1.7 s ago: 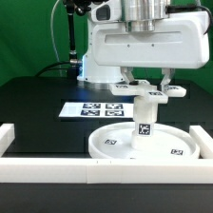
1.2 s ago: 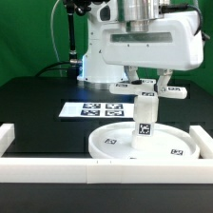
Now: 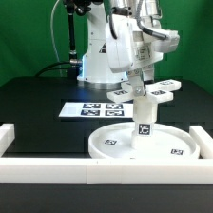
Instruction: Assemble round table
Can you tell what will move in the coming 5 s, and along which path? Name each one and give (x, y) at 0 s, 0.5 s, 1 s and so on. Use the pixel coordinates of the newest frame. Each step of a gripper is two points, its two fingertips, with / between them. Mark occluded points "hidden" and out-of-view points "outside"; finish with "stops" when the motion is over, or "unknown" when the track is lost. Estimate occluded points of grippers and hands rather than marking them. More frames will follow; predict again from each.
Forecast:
gripper: (149, 91)/(142, 95) (151, 88)/(140, 94) (152, 72)/(143, 75) (145, 78)/(160, 80) (137, 80)/(166, 78) (137, 79)/(176, 76) (137, 80)/(174, 76) (137, 82)/(167, 76) (143, 85)/(159, 79) (139, 90)/(152, 83) (138, 97)/(150, 89)

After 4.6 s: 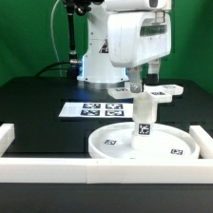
gripper: (139, 91)/(151, 84) (138, 98)/(150, 90) (139, 97)/(148, 91) (136, 96)/(153, 92) (134, 95)/(159, 93) (134, 94)/(158, 95) (135, 94)/(156, 95) (141, 93)/(150, 96) (146, 93)/(145, 97) (149, 81)/(148, 84) (144, 82)/(159, 85)

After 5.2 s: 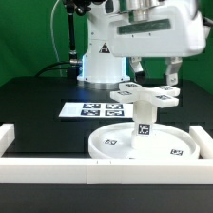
gripper: (143, 82)/(168, 84) (139, 85)/(173, 84) (144, 84)/(183, 82) (145, 85)/(181, 82) (148, 85)/(171, 81) (150, 89)/(161, 83) (150, 90)/(153, 84) (142, 98)/(147, 91) (141, 99)/(145, 93) (139, 99)/(146, 94) (133, 98)/(151, 95)

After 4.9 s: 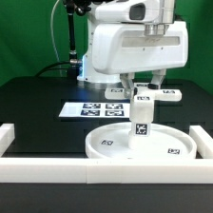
gripper: (134, 98)/(151, 95) (132, 97)/(157, 96) (132, 96)/(158, 96) (134, 95)/(157, 97) (137, 95)/(154, 97) (141, 95)/(150, 97) (149, 94)/(144, 97) (151, 89)/(141, 93) (150, 80)/(144, 82) (148, 78)/(167, 82) (142, 80)/(174, 81)

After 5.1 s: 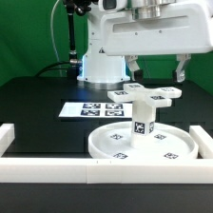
gripper: (142, 81)/(176, 81) (142, 81)/(181, 80) (141, 86)/(173, 81) (143, 87)/(167, 80) (143, 91)/(159, 83) (136, 95)/(152, 87) (136, 98)/(151, 90) (138, 97)/(149, 92) (135, 97)/(152, 92) (132, 96)/(156, 93) (133, 95)/(159, 95)

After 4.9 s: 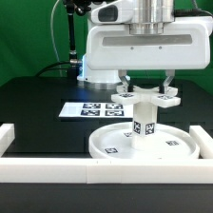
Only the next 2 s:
gripper: (133, 95)/(159, 95) (134, 94)/(158, 96) (138, 93)/(154, 97) (136, 88)/(156, 92) (135, 80)/(158, 83)

